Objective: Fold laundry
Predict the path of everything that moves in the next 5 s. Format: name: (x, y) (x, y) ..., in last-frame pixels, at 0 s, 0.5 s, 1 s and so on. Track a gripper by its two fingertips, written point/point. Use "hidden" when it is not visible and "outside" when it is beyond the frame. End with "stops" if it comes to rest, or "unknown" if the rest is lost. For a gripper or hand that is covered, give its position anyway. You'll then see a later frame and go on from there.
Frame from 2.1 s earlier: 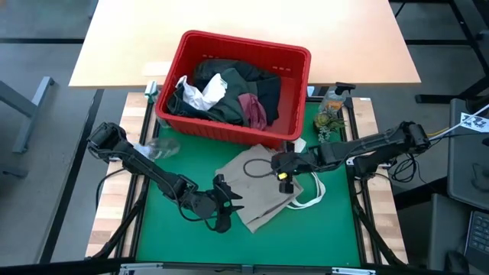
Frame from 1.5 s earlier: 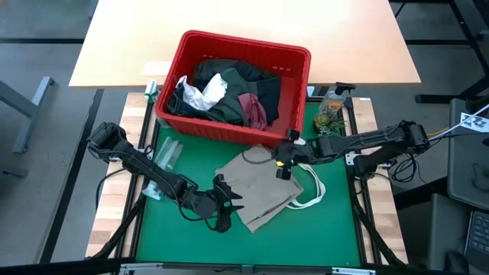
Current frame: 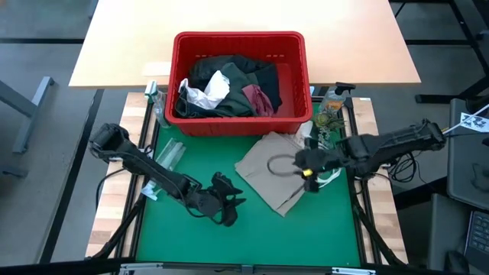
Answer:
white cloth: (206, 92) (206, 92) (206, 92) (206, 92) (206, 92) (206, 92) (206, 92) (206, 92) (220, 97) (232, 104) (241, 113)
left gripper: (246, 200)/(243, 192) (246, 188)/(246, 181) (246, 178)/(248, 172) (242, 159)/(241, 152) (233, 117)/(231, 107) (227, 98)/(224, 87) (225, 97)/(221, 87) (222, 96)/(219, 87) (232, 87)/(230, 82) (240, 87)/(239, 84) (244, 99)/(244, 96)
right gripper: (295, 166)/(295, 161) (303, 172)/(304, 167) (309, 177)/(311, 172) (304, 183)/(304, 176) (289, 184)/(289, 174) (280, 177)/(281, 166) (279, 168)/(281, 157) (277, 158)/(280, 148) (277, 150)/(279, 139) (276, 142)/(278, 130) (272, 133)/(275, 120)

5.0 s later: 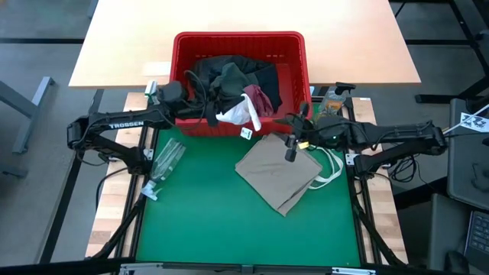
white cloth: (241, 113) (241, 116) (242, 117) (243, 118) (258, 120) (276, 122) (274, 130) (261, 143) (248, 156) stops
left gripper: (244, 99)/(244, 96) (245, 102)/(244, 100) (246, 104)/(245, 102) (246, 107)/(245, 104) (246, 110)/(246, 107) (248, 116)/(247, 110) (249, 123)/(248, 113) (250, 129)/(249, 117) (251, 134)/(249, 121) (250, 140)/(249, 129) (250, 145)/(249, 137)
right gripper: (272, 133)/(275, 120) (261, 138)/(266, 124) (263, 130)/(267, 120) (267, 121)/(268, 116) (284, 112)/(285, 109) (299, 105)/(300, 102) (293, 109)/(293, 107) (276, 122)/(276, 120) (259, 135)/(259, 133) stops

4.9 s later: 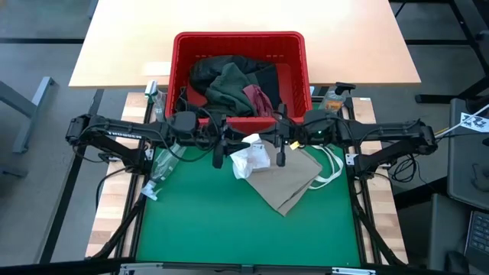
white cloth: (249, 157) (248, 158) (248, 158) (248, 159) (248, 159) (248, 160) (247, 160) (246, 159) (244, 158) (239, 163) (242, 169)
left gripper: (250, 146)/(249, 136) (250, 144)/(250, 141) (250, 144)/(250, 142) (250, 145)/(250, 142) (251, 145)/(251, 143) (251, 146)/(251, 144) (250, 147)/(250, 144) (248, 147)/(248, 144) (243, 144)/(243, 142) (242, 150)/(242, 148) (241, 156)/(241, 153)
right gripper: (258, 136)/(258, 134) (254, 138)/(254, 132) (263, 142)/(264, 134) (272, 145)/(274, 137) (277, 151)/(279, 141) (270, 158)/(272, 148) (267, 160)/(268, 152) (266, 161)/(267, 157) (277, 162)/(277, 159) (279, 160)/(280, 156) (271, 168)/(272, 158)

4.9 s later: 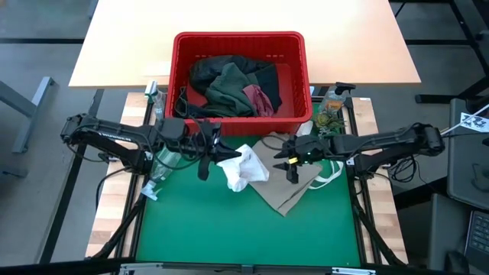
white cloth: (243, 168) (238, 170) (239, 173) (244, 179) (255, 190) (264, 198) (268, 197) (269, 181) (270, 175) stops
left gripper: (241, 155)/(241, 153) (241, 157)/(241, 155) (240, 161)/(240, 159) (239, 167)/(239, 165) (237, 175)/(237, 173) (236, 182)/(236, 180) (241, 186)/(241, 184) (238, 165)/(238, 162) (238, 156)/(237, 154) (241, 158)/(240, 150) (249, 160)/(248, 151)
right gripper: (273, 167)/(274, 157) (264, 174)/(264, 163) (259, 171)/(260, 162) (267, 180)/(268, 175) (286, 195)/(286, 191) (303, 205)/(302, 203) (308, 199)/(308, 196) (306, 176)/(306, 173) (304, 167)/(304, 164) stops

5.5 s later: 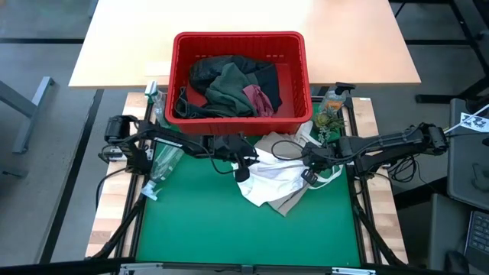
white cloth: (270, 175) (270, 175) (270, 175) (270, 175) (272, 173) (274, 170) (276, 167) stops
left gripper: (259, 162)/(257, 154) (258, 165)/(256, 157) (253, 164)/(252, 161) (251, 164)/(251, 161) (251, 157)/(251, 155) (251, 150)/(251, 147) (253, 146)/(252, 144) (256, 155)/(254, 149) (257, 170)/(257, 161) (251, 189)/(254, 180) (249, 190)/(253, 182)

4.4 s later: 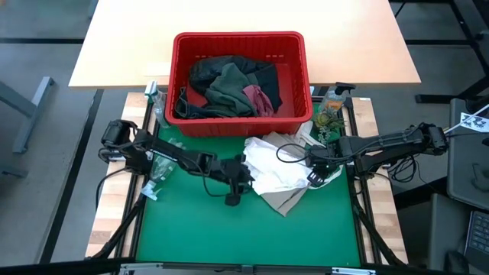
left gripper: (251, 189)/(254, 180) (249, 190)/(253, 181) (250, 191)/(252, 188) (248, 200)/(249, 198) (248, 204)/(248, 202) (249, 204)/(250, 202) (251, 208)/(252, 205) stops
right gripper: (309, 167)/(310, 163) (309, 167)/(310, 163) (308, 165)/(309, 162) (301, 165)/(302, 162) (297, 168)/(298, 165) (301, 170)/(302, 167) (307, 171)/(309, 167) (291, 171)/(293, 163) (285, 168)/(287, 158) (287, 166)/(288, 158) (289, 163)/(290, 159)

